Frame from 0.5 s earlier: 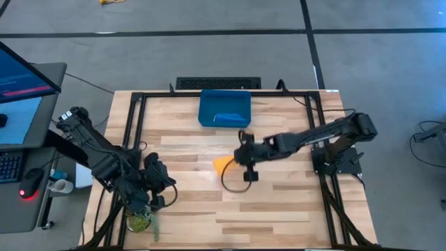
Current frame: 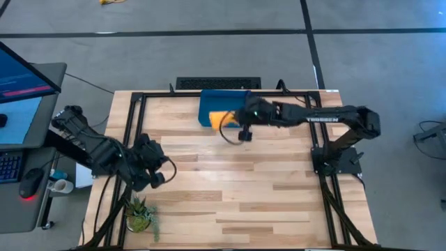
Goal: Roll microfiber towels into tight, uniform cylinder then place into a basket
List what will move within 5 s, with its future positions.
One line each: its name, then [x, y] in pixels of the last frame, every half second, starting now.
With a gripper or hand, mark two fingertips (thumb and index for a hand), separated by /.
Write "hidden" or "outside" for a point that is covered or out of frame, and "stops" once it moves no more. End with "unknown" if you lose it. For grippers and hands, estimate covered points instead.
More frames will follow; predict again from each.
orange microfiber towel: [226, 119] [226, 111] [226, 103] [229, 102] stops
human hand: outside outside [249, 247]/[252, 240] [253, 245]/[255, 236] [255, 244]/[256, 232] [256, 244]/[259, 231] outside outside outside outside outside
robot's left gripper: [169, 159]/[169, 159] [164, 141]/[164, 141] [160, 137]/[161, 138] [160, 138]/[161, 138] [160, 139]/[161, 139] [160, 141]/[160, 141] [175, 145]/[175, 146] [198, 148]/[198, 149] [185, 145]/[185, 145] [174, 142]/[174, 142] [173, 141]/[173, 141]
robot's right gripper: [233, 120]/[233, 119] [232, 99]/[232, 99] [230, 102]/[230, 101] [233, 101]/[233, 100] [233, 101]/[234, 99] [234, 105]/[236, 98] [237, 99]/[239, 91] [250, 114]/[252, 106] [261, 137]/[261, 127] [269, 148]/[268, 138] [279, 148]/[278, 138]

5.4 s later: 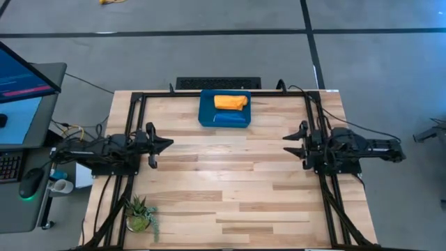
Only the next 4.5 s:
human hand: outside outside outside outside outside outside outside [6, 185]/[18, 183] [13, 184]/[24, 177] [14, 184]/[25, 176]

